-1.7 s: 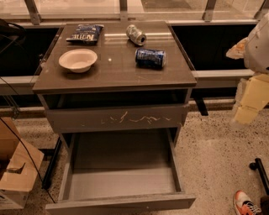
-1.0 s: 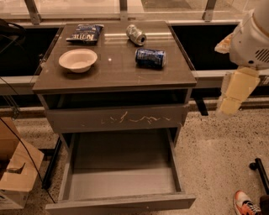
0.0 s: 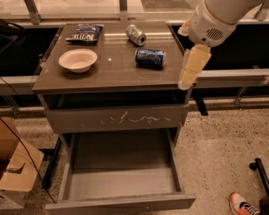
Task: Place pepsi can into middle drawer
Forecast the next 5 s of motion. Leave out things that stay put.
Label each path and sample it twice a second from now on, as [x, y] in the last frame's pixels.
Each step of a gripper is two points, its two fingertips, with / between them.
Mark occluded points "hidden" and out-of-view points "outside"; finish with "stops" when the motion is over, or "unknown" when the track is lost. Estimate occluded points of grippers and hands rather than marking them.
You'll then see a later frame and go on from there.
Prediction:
robot gripper with yellow fingers: [183, 87]/[179, 32] [183, 87]/[178, 33] [170, 84]/[166, 33] [154, 80]/[152, 33] [145, 75]/[146, 33] [144, 70]/[150, 34] [142, 69]/[150, 35] [144, 69]/[153, 38] [145, 68]/[153, 44] [147, 66]/[153, 50] [148, 66]/[153, 50]

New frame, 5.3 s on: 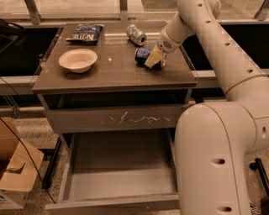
blue pepsi can: [150, 58] [156, 45] [156, 42] [153, 45] [150, 59] [147, 91] [145, 124] [143, 127] [131, 140] [125, 150] [123, 155]
robot gripper with yellow fingers: [148, 66]/[153, 50] [155, 55]/[160, 36] [156, 54]/[159, 32] [153, 57]/[155, 34] [151, 71]/[150, 46] [148, 104]/[144, 77] [145, 137]/[145, 111] [143, 140]/[142, 114] [133, 152]/[131, 127] [127, 161]/[126, 140] [124, 166]/[124, 145]

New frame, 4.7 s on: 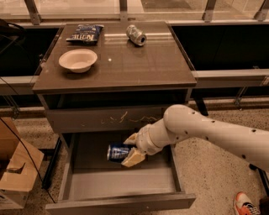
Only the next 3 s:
blue pepsi can: [123, 154] [122, 156] [121, 158] [123, 162] [124, 165] [126, 167] [129, 168]
robot gripper with yellow fingers: [125, 165]/[124, 144] [124, 166]/[124, 146] [123, 168]/[124, 148] [123, 172]/[124, 153] [124, 174]/[126, 156] [126, 176]/[129, 159] [128, 176]/[131, 160]

